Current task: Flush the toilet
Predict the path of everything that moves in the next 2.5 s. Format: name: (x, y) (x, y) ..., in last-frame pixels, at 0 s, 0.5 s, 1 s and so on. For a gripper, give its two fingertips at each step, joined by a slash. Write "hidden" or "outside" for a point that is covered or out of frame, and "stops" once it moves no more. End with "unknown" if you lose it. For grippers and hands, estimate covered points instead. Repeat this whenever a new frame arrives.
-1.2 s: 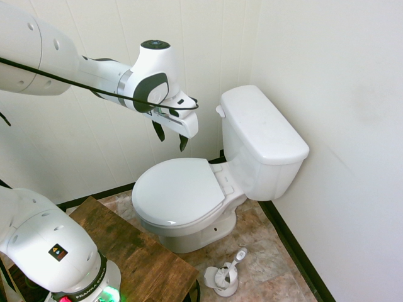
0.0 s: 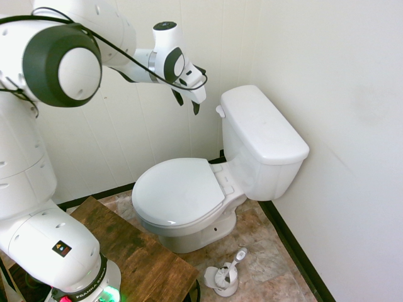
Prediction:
robot gripper: (181, 106)/(196, 115) (196, 102)/(207, 110) (211, 99)/(218, 105) (217, 103)/(219, 105) (218, 107)/(219, 108) (219, 111)/(220, 112)

